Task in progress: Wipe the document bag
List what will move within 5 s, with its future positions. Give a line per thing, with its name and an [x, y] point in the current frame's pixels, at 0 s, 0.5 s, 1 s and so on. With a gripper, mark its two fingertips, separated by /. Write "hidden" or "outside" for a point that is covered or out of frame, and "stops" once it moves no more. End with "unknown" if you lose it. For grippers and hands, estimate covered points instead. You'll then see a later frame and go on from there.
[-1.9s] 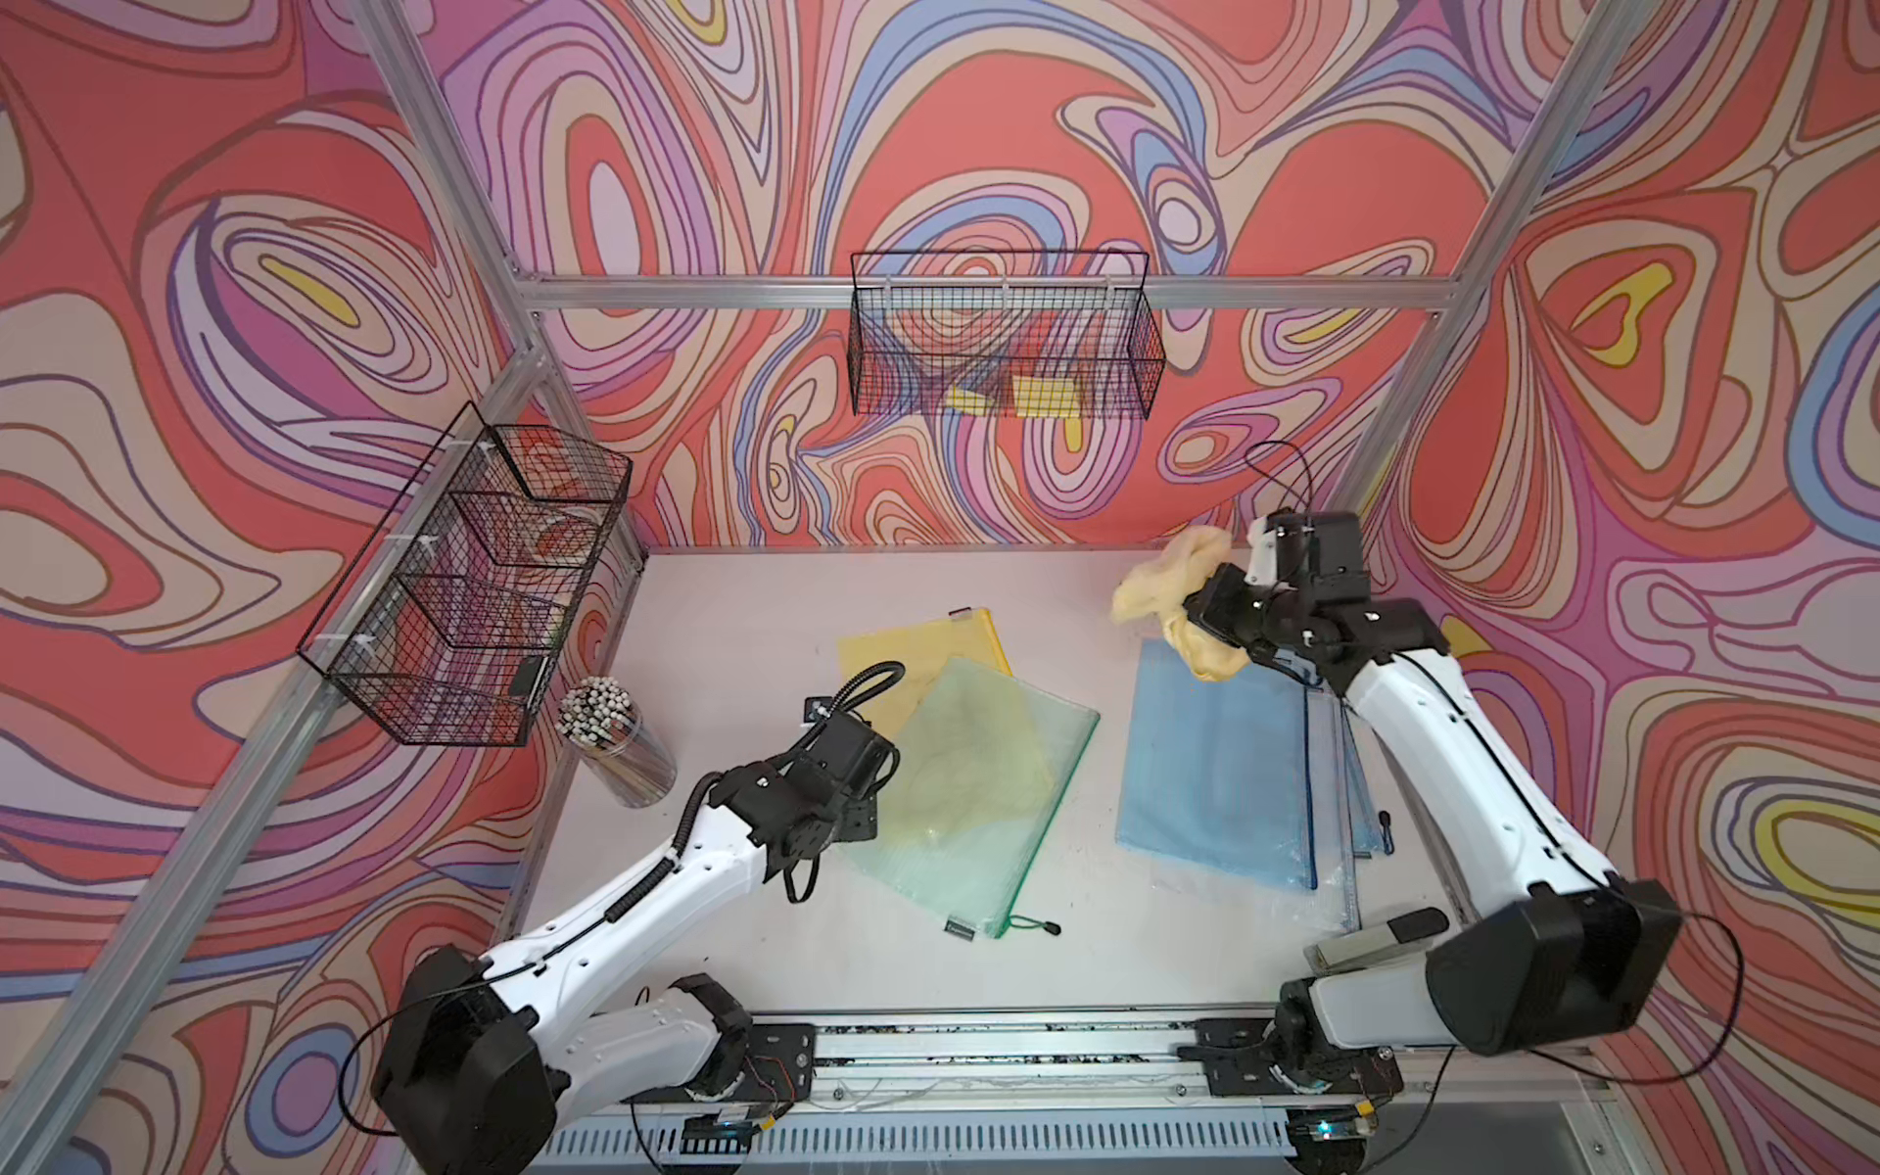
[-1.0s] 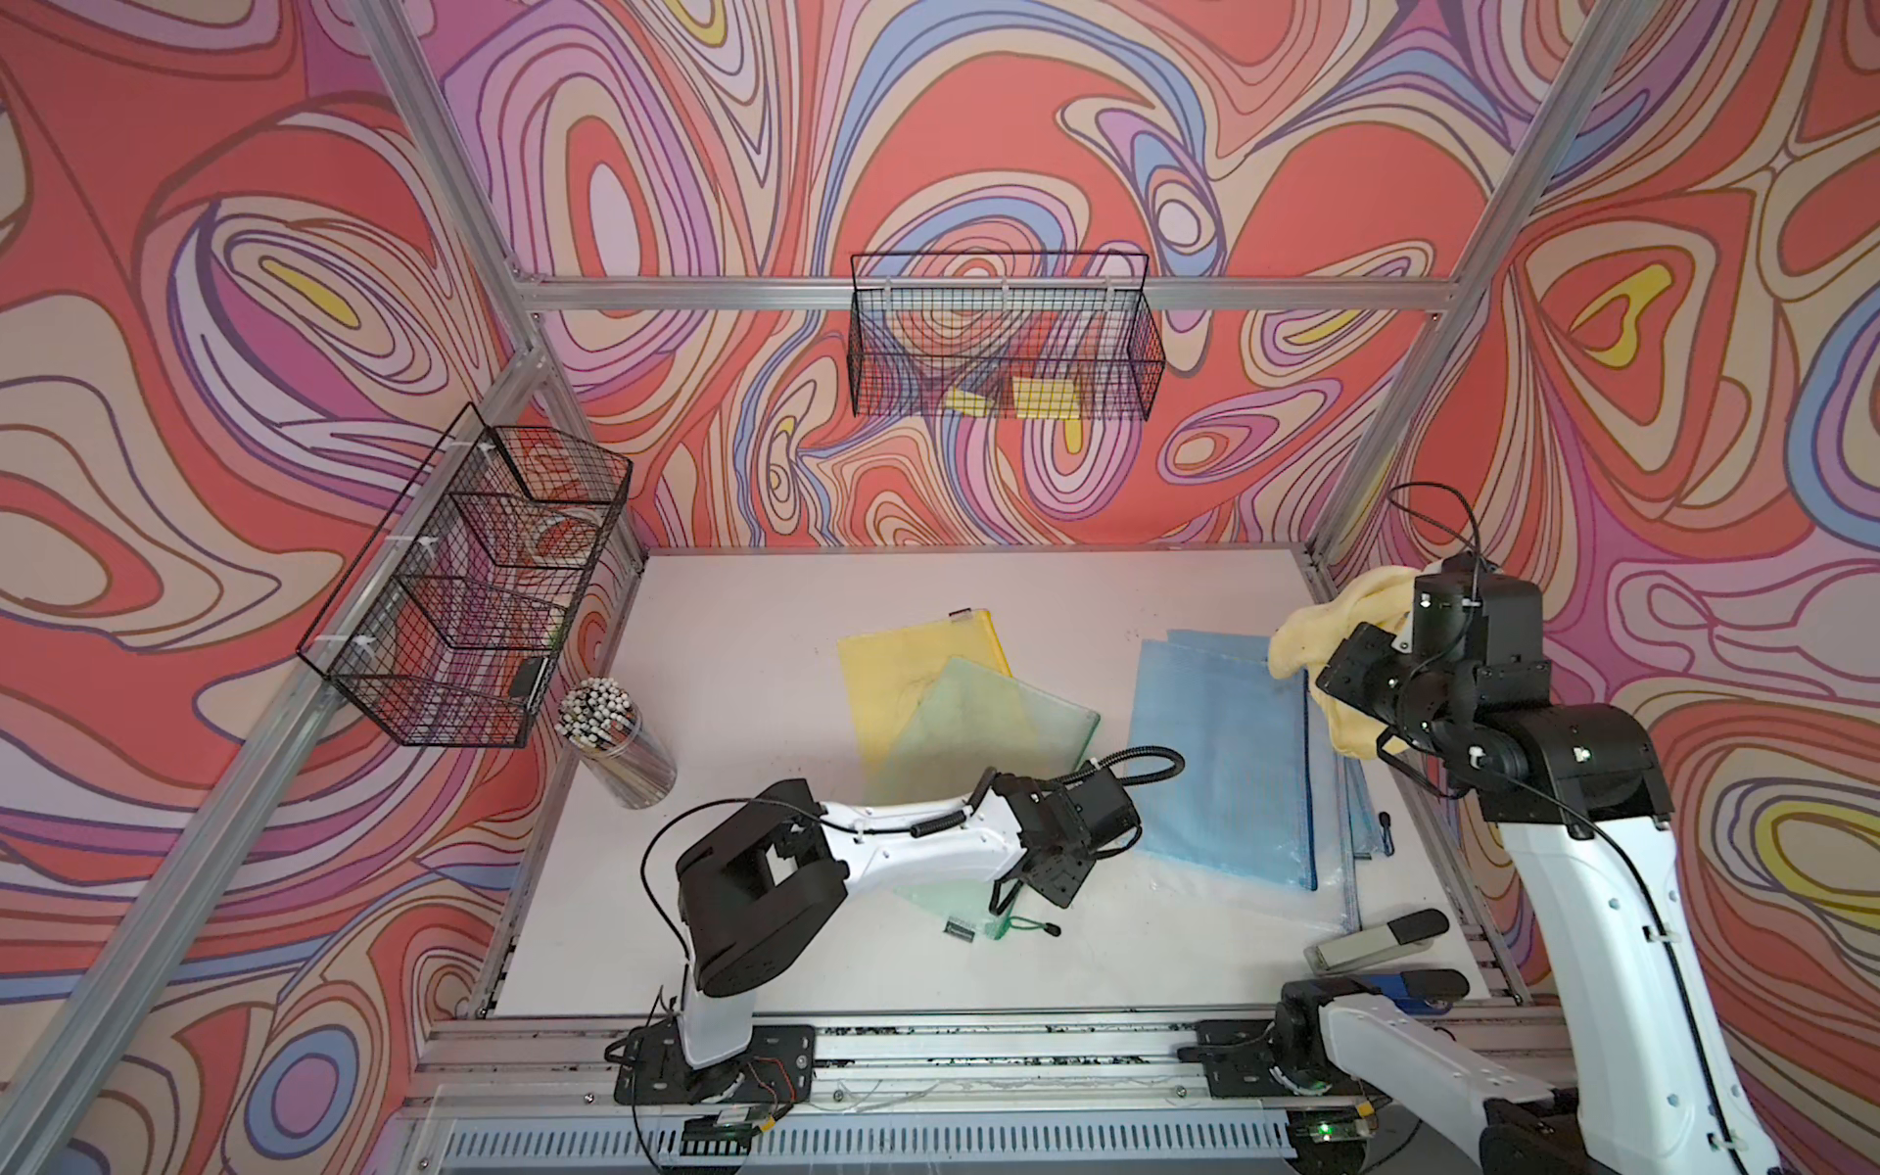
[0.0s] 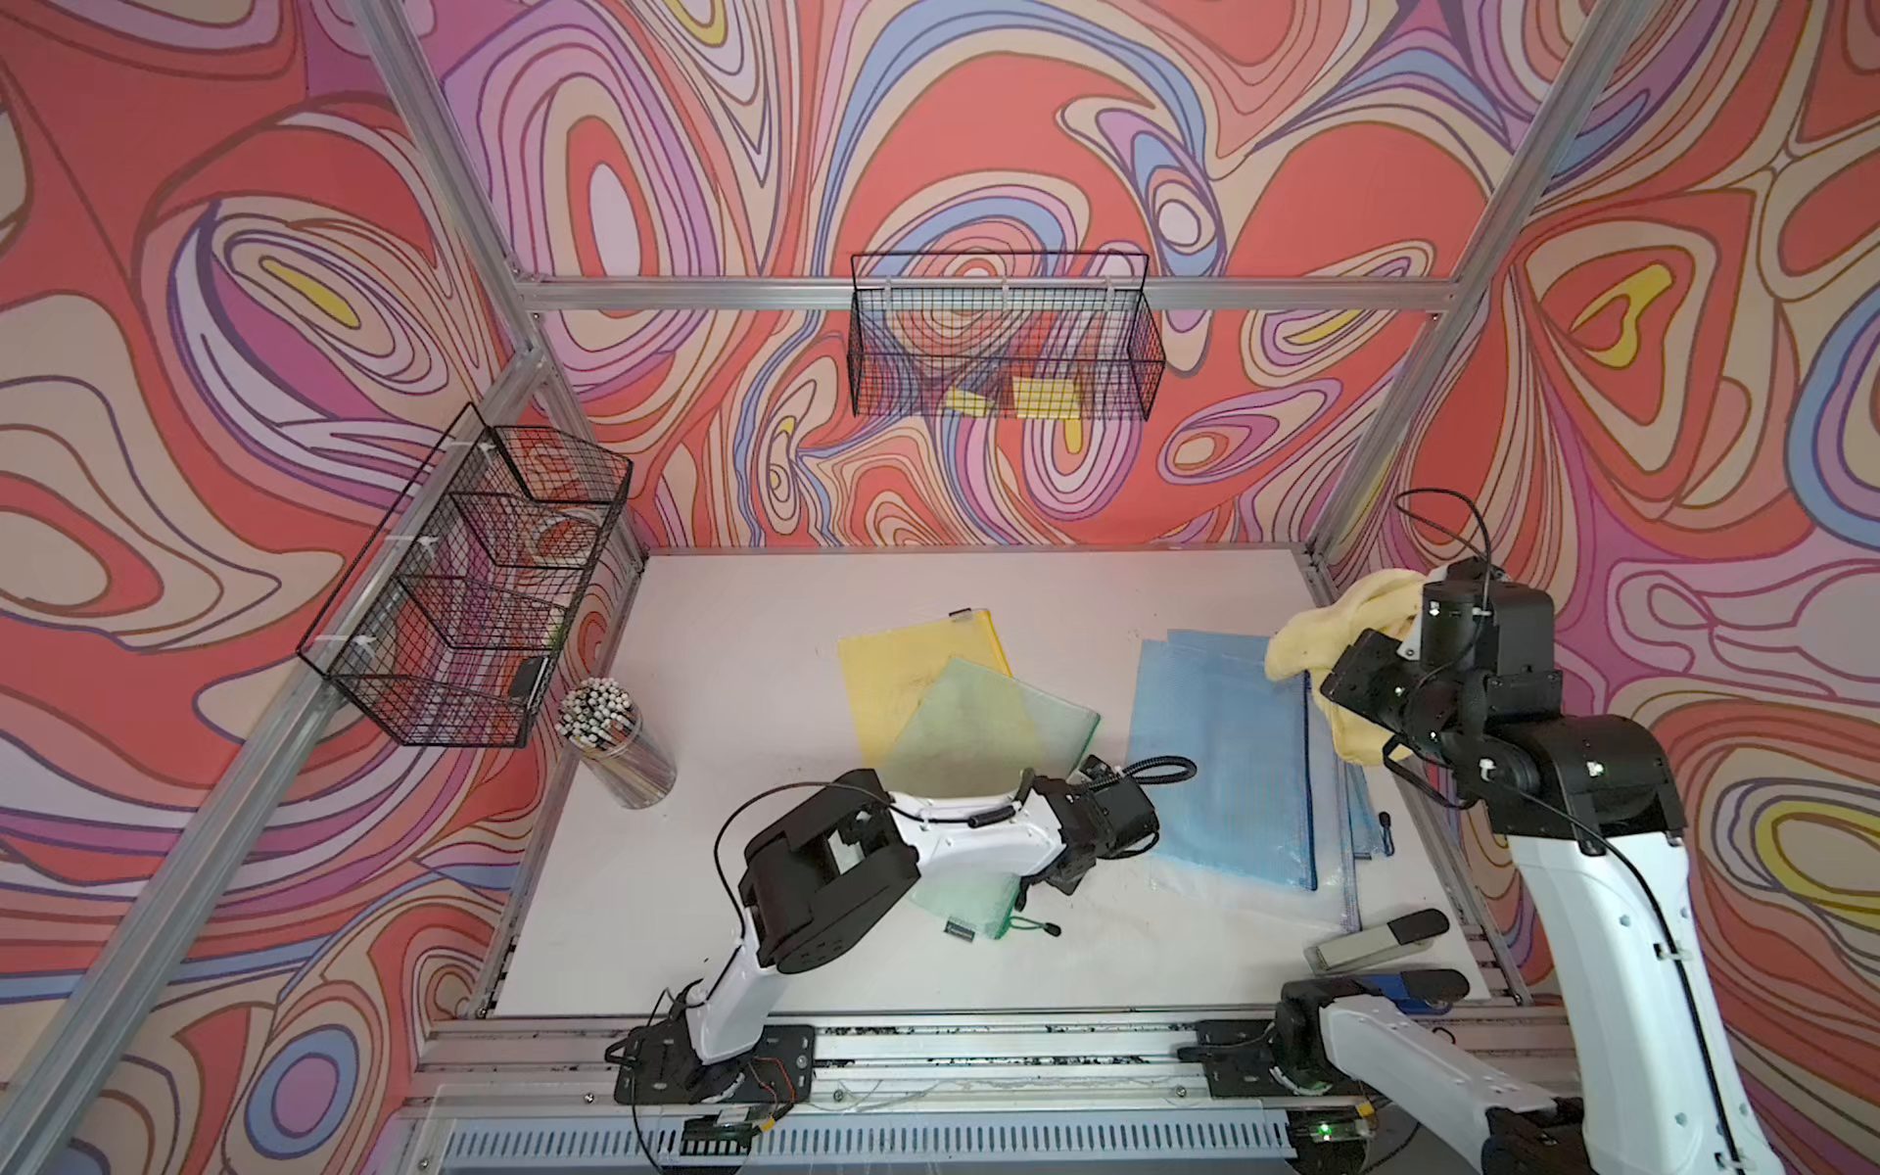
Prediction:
pale yellow cloth: [1348, 661] [1348, 661] [1405, 623] [1381, 618] [1259, 639] [1046, 682] [1026, 701] stops
green translucent document bag: [972, 793] [999, 793] [1155, 770] [1217, 766] [1202, 772] stops
robot's left gripper: [1031, 837]/[1047, 848] [1054, 835]/[1054, 835] [1239, 740]/[1239, 740] [1257, 795]/[1289, 808] [1047, 717]/[1099, 719] [855, 831]/[905, 809] [857, 854]/[903, 823] [901, 833]/[934, 805] [920, 825]/[949, 795] [950, 823]/[969, 796] [912, 822]/[932, 805]
robot's right gripper: [1352, 661]/[1355, 662] [1352, 661]/[1355, 662] [1396, 628]/[1399, 630] [1413, 613]/[1416, 614] [1278, 635]/[1280, 636] [1051, 676]/[1052, 677] [1023, 717]/[1025, 717] stops

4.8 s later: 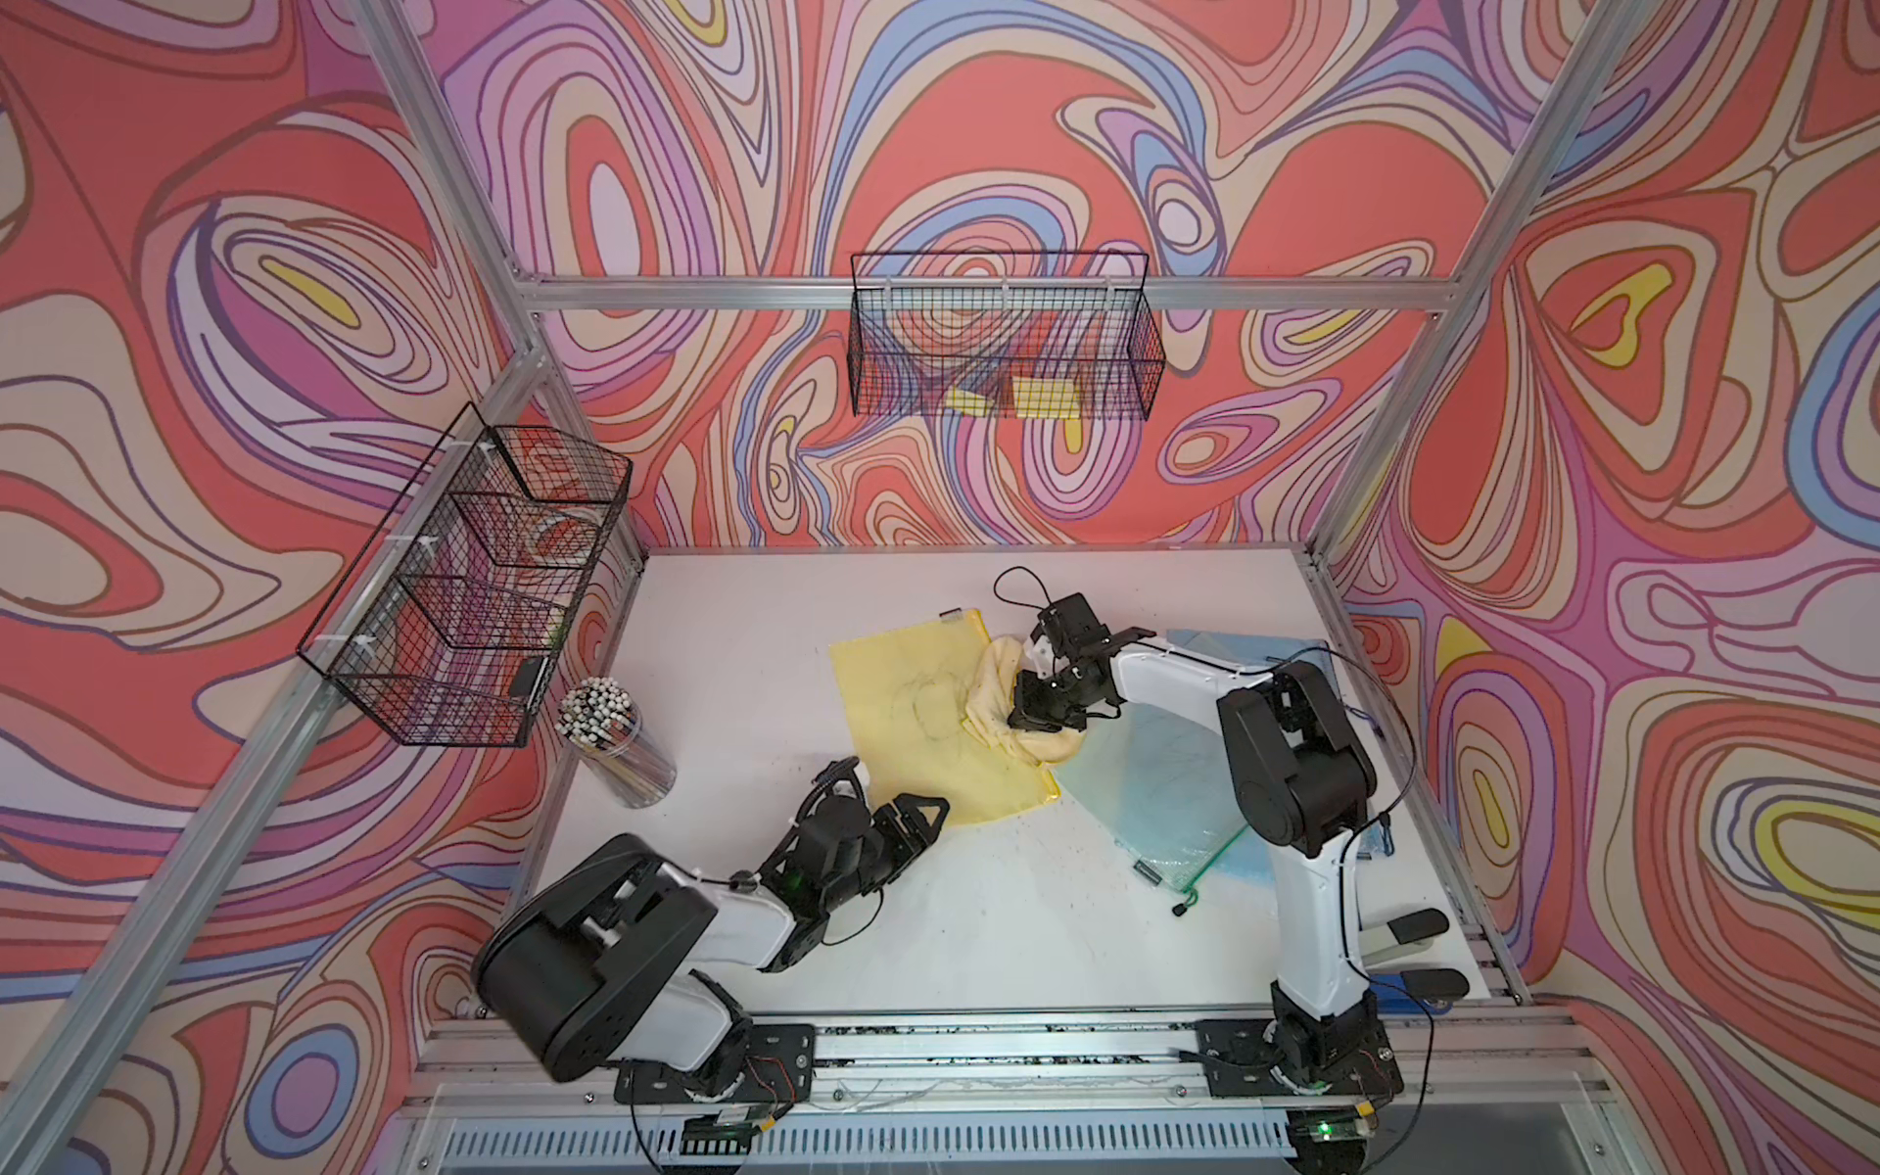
pale yellow cloth: [1019, 702] [1019, 702] [1001, 715] [927, 775] [909, 810] [915, 818] [922, 823] [946, 813] [922, 810] [929, 789] [925, 767]
robot's left gripper: [923, 831]/[947, 807] [897, 830]/[910, 821] [896, 823]/[896, 823] [880, 858]/[880, 858] [868, 859]/[868, 859] stops
robot's right gripper: [1011, 724]/[1012, 724] [1011, 724]/[1012, 724] [1009, 728]/[1011, 728] [900, 782]/[901, 782] [907, 839]/[909, 840] [985, 837]/[987, 838] [885, 860]/[887, 861] [1025, 838]/[1026, 838] [872, 842]/[874, 842] [1006, 812]/[1008, 813] [867, 804]/[869, 804]

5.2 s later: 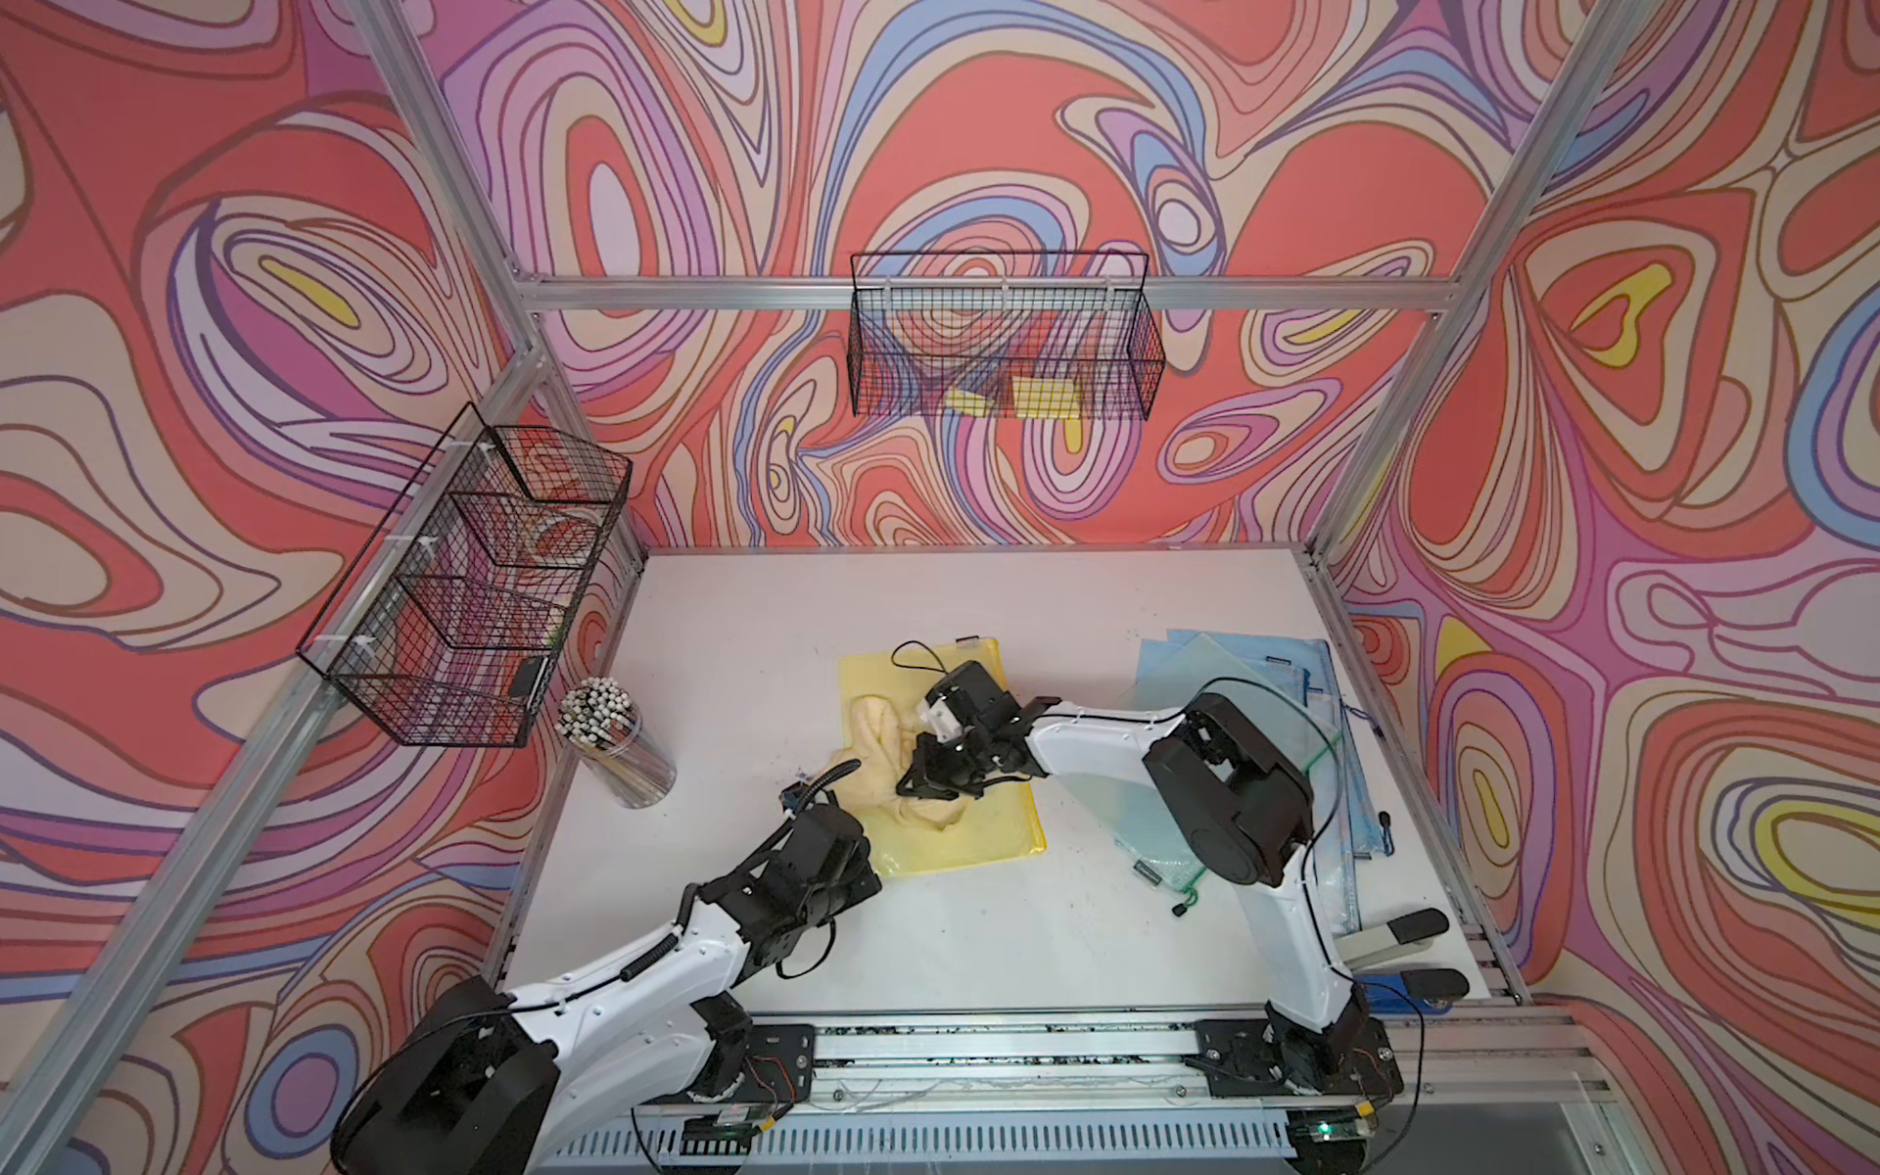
pale yellow cloth: [908, 764] [968, 721] [884, 729] [961, 697] [861, 735] [949, 681] [858, 702] [1014, 655] [951, 706] [888, 757] [902, 761]
yellow document bag: [940, 755] [938, 757] [931, 753] [939, 757] [936, 753] [943, 761] [967, 802] [996, 840] [983, 850] [970, 860] [960, 864]
robot's left gripper: [867, 865]/[867, 865] [867, 867]/[867, 867] [868, 866]/[868, 866] [869, 867]/[869, 867] [873, 864]/[873, 864] [871, 867]/[871, 867] [871, 868]/[871, 868] [863, 874]/[863, 874] [849, 879]/[849, 879] [820, 880]/[820, 880] [814, 877]/[814, 877]
robot's right gripper: [904, 791]/[905, 791] [979, 747]/[980, 748] [895, 758]/[897, 758] [960, 724]/[962, 724] [890, 747]/[891, 748] [949, 701]/[950, 701] [886, 721]/[888, 722] [1017, 682]/[1018, 683] [919, 774]/[921, 775] [893, 760]/[894, 760] [924, 785]/[925, 786]

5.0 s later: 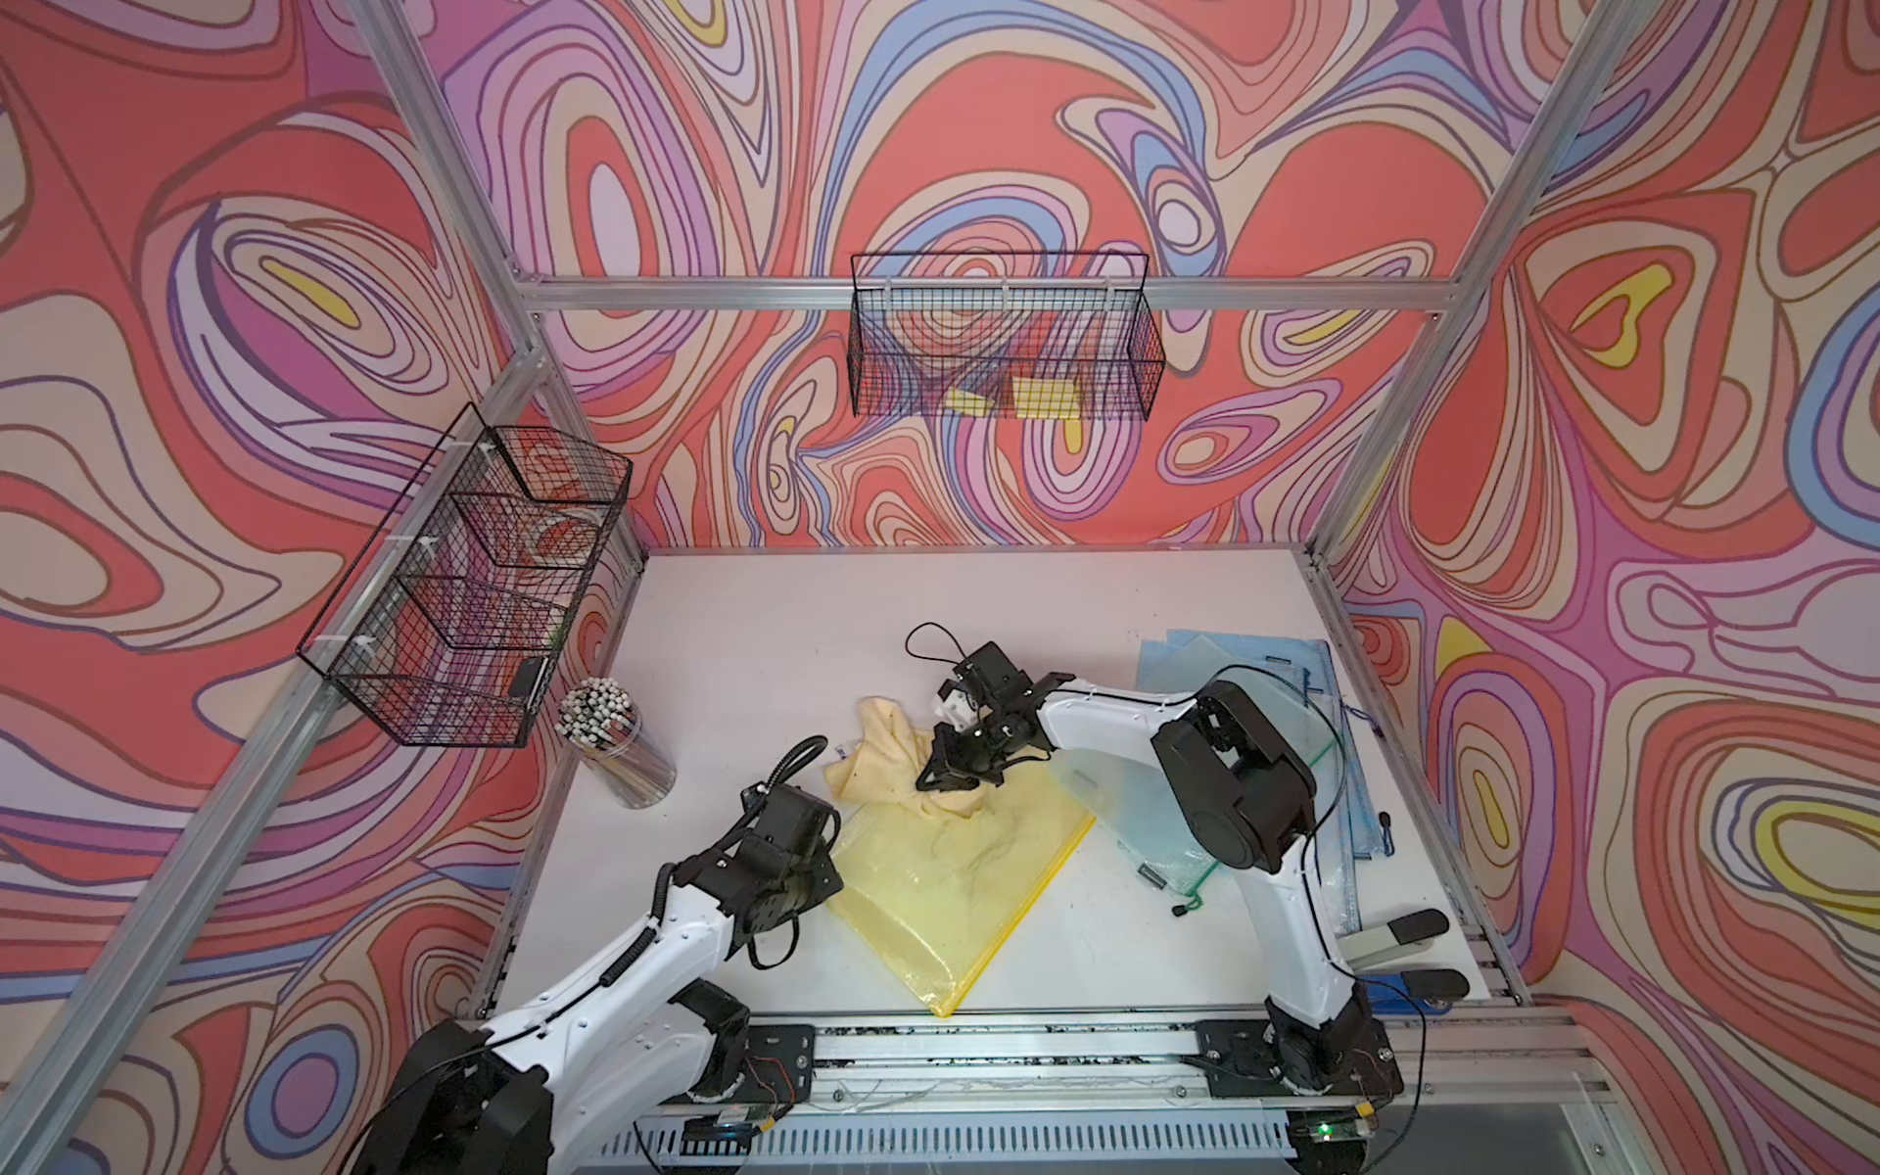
pale yellow cloth: [902, 761] [984, 693] [893, 802] [961, 750] [910, 792] [994, 759] [907, 818] [918, 831] [978, 803] [881, 868] [925, 831]
yellow document bag: [960, 864] [958, 864] [949, 869] [947, 873] [928, 872] [926, 855] [919, 856] [908, 842] stops
robot's left gripper: [814, 877]/[814, 877] [810, 883]/[810, 883] [806, 873]/[806, 873] [792, 859]/[792, 859] [778, 844]/[778, 844] [773, 831]/[773, 831] stops
robot's right gripper: [924, 785]/[925, 786] [993, 722]/[994, 723] [901, 826]/[902, 827] [1010, 758]/[1011, 759] [885, 837]/[886, 838] [989, 803]/[990, 804] [924, 821]/[925, 821] [962, 850]/[963, 850] [953, 814]/[955, 814] [900, 905]/[902, 906] [1030, 809]/[1031, 810]

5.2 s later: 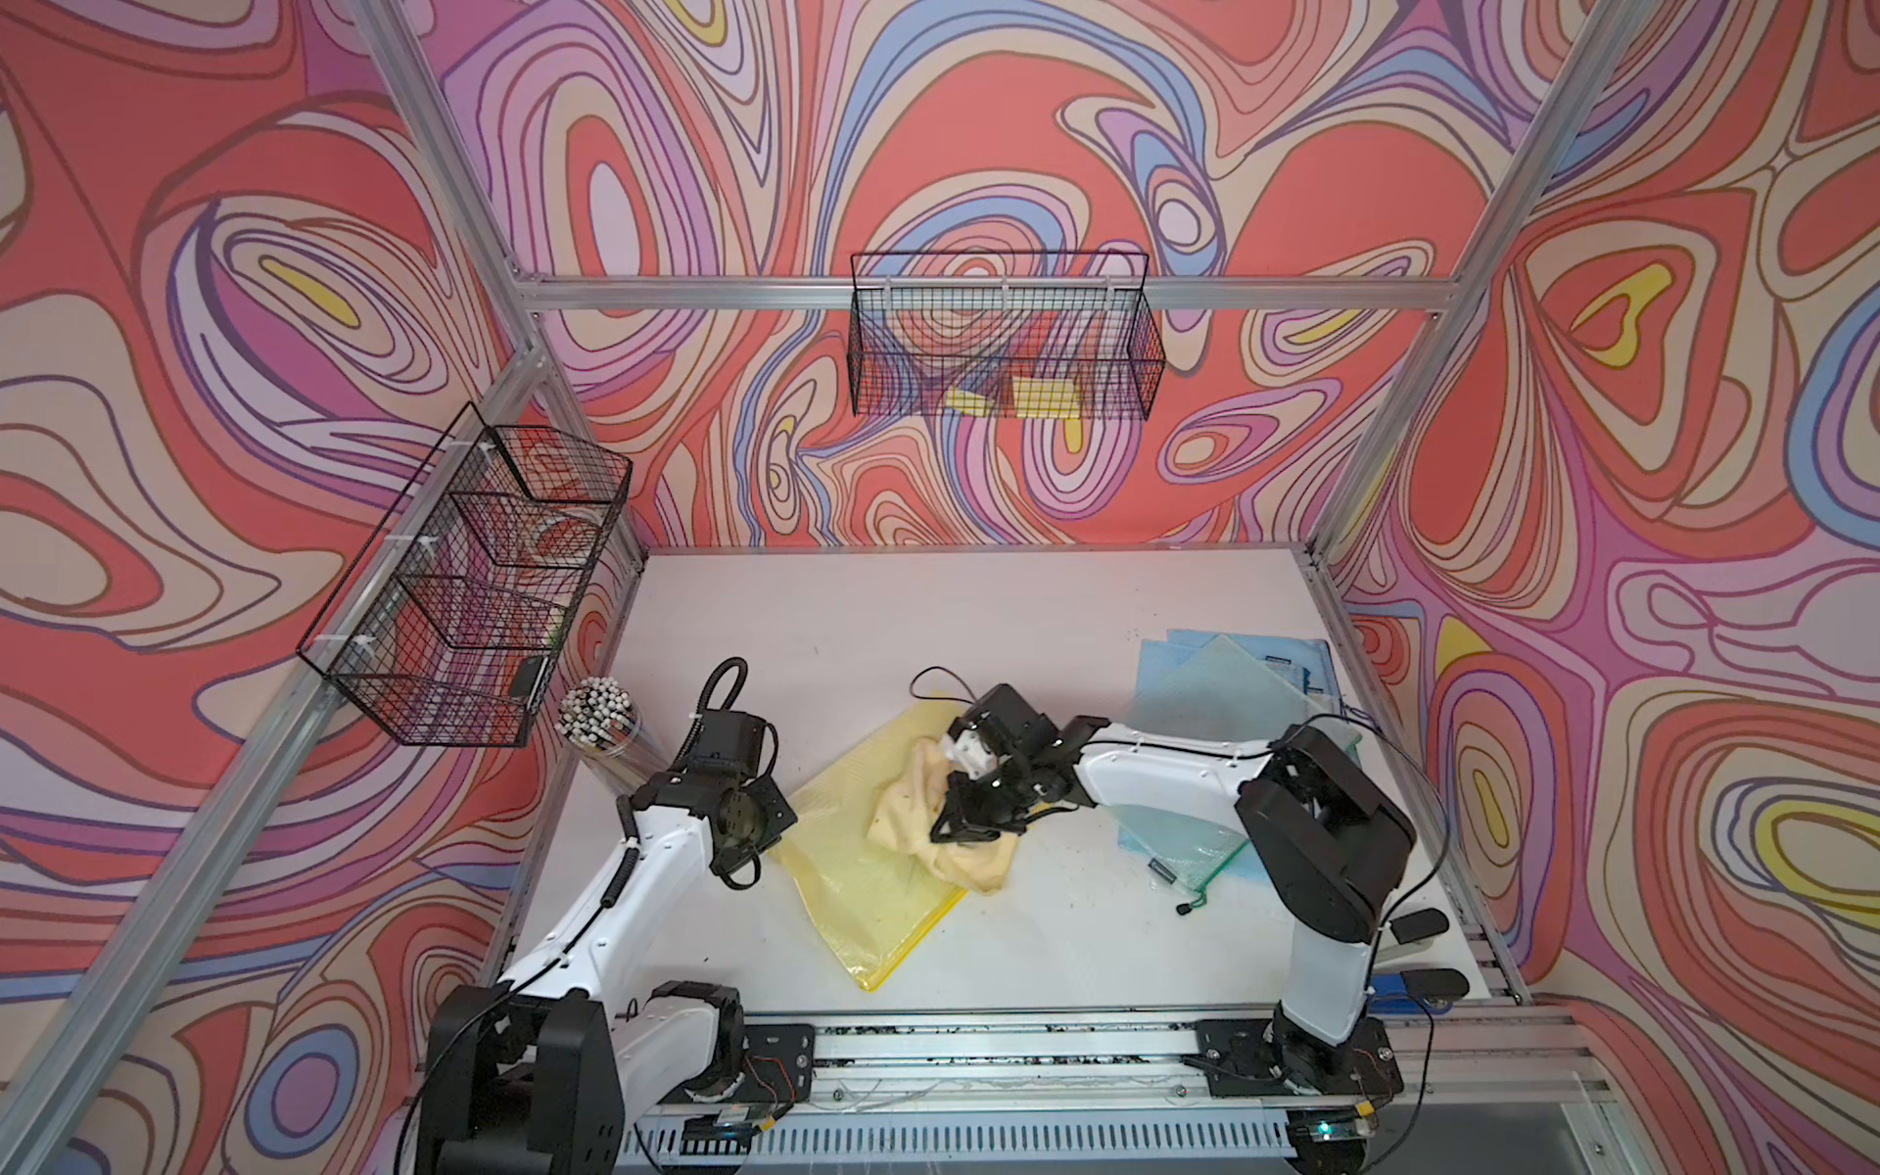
pale yellow cloth: [943, 817] [905, 840] [1063, 752] [1086, 744] [1096, 758] [1099, 755] [1063, 768] [998, 785] [962, 821] [990, 852] [1026, 824]
yellow document bag: [896, 840] [896, 840] [902, 820] [817, 756] [761, 714] [828, 770] [872, 764] [877, 753] [861, 755] [853, 770] [846, 788]
robot's left gripper: [766, 831]/[766, 831] [766, 831]/[766, 831] [756, 812]/[756, 812] [674, 731]/[674, 731] [757, 717]/[757, 717] [914, 803]/[914, 803] [1003, 729]/[1003, 729] [982, 733]/[982, 733] [977, 730]/[977, 730] [986, 738]/[986, 738] [944, 793]/[998, 791]
robot's right gripper: [936, 837]/[938, 838] [931, 866]/[933, 866] [1080, 774]/[1081, 775] [1092, 752]/[1093, 753] [1096, 770]/[1097, 771] [1097, 765]/[1098, 766] [1073, 772]/[1074, 772] [988, 745]/[989, 746] [939, 860]/[940, 860] [961, 854]/[962, 854] [1045, 829]/[1047, 830]

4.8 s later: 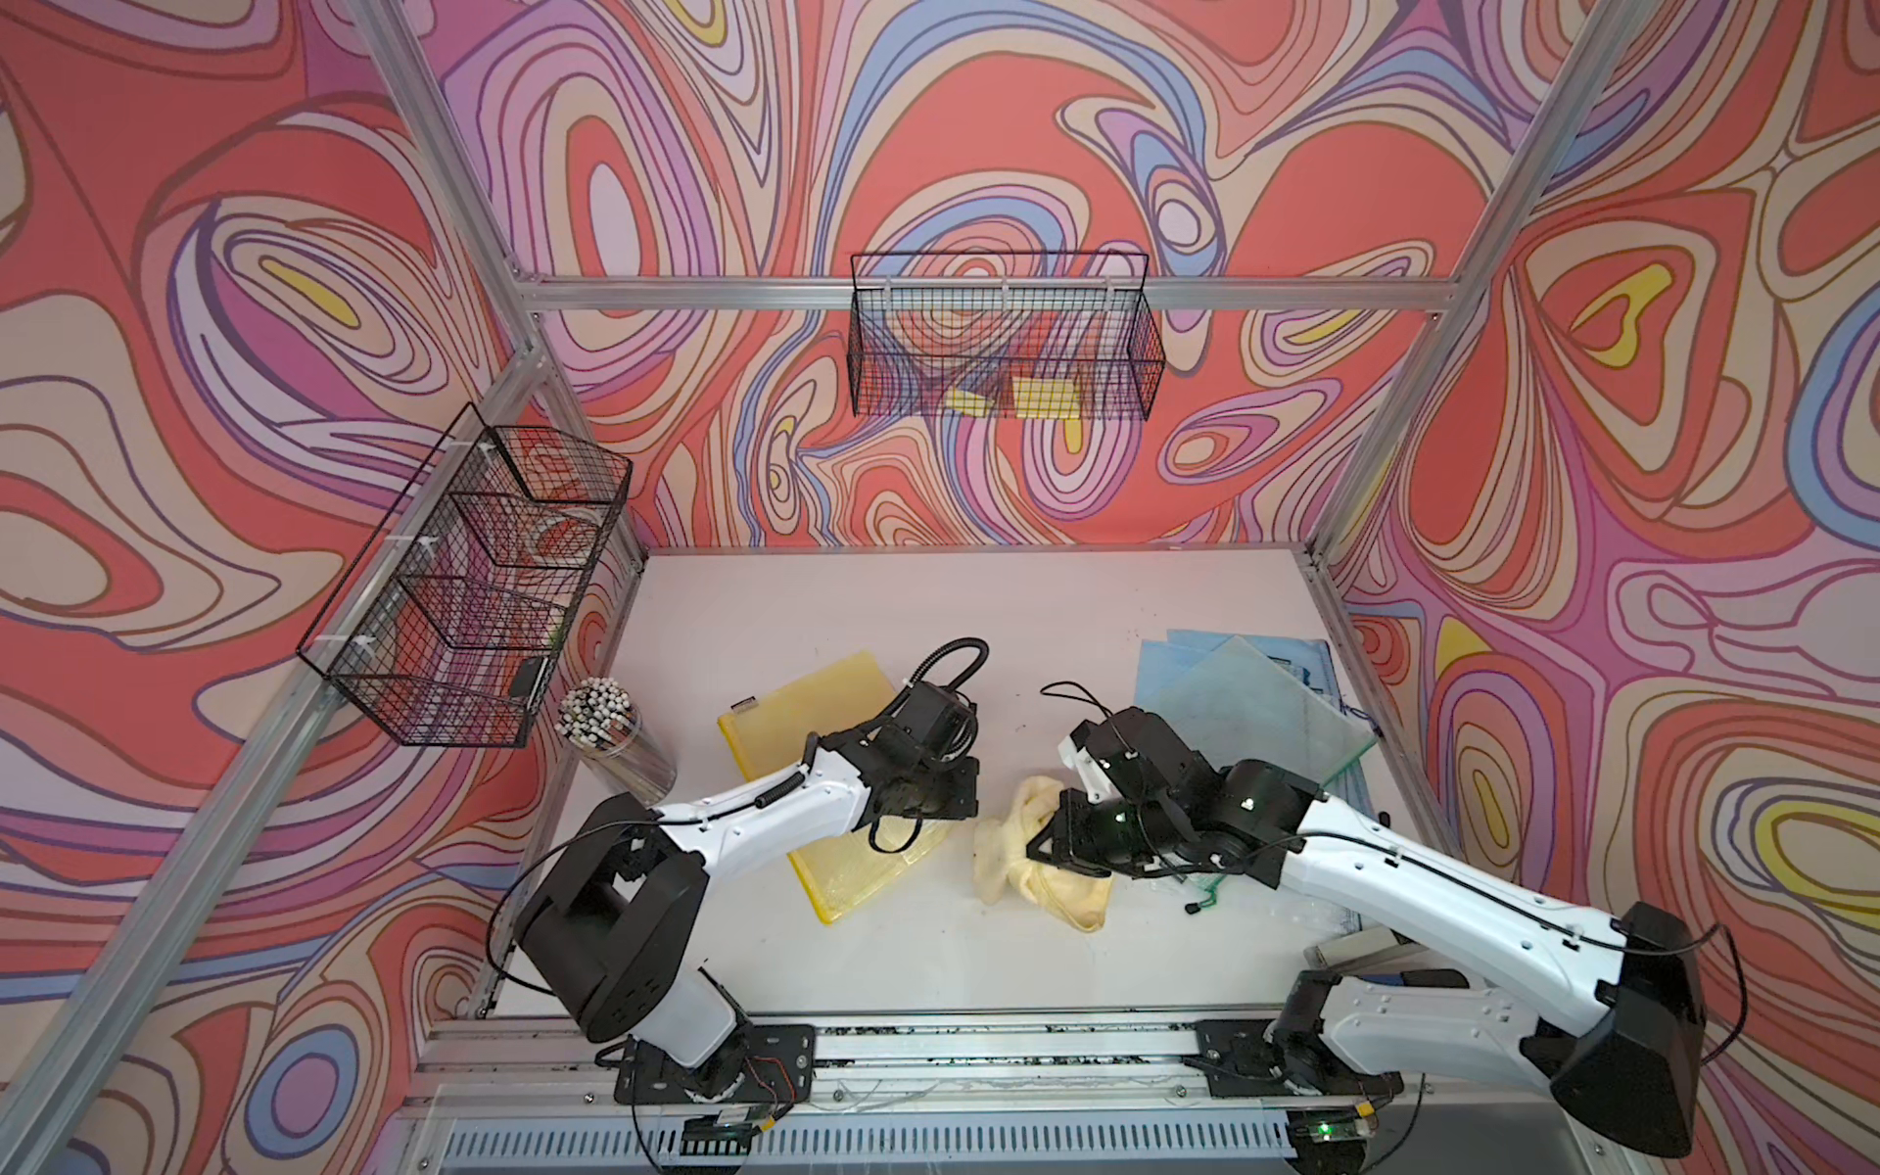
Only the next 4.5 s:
pale yellow cloth: [1043, 852] [1002, 781] [934, 755] [967, 778] [975, 785] [980, 788] [986, 790] [952, 746] [929, 763] [927, 770]
yellow document bag: [846, 787] [846, 790] [852, 787] [881, 796] [890, 800] [895, 802] [901, 802] [930, 804] [946, 810] [949, 811]
robot's left gripper: [969, 796]/[975, 796] [852, 765]/[922, 746] [744, 869]/[811, 826] [764, 845]/[813, 812] [787, 834]/[821, 813] [798, 829]/[819, 816] [819, 815]/[819, 815] [848, 811]/[848, 811] [869, 809]/[869, 809] [870, 807]/[870, 807]
robot's right gripper: [1032, 851]/[1033, 852] [984, 787]/[986, 787] [929, 763]/[931, 763] [990, 804]/[991, 805] [997, 812]/[999, 813] [998, 813]/[1000, 814] [1002, 814]/[1004, 815] [960, 746]/[962, 747] [925, 790]/[926, 791] [902, 766]/[942, 771]

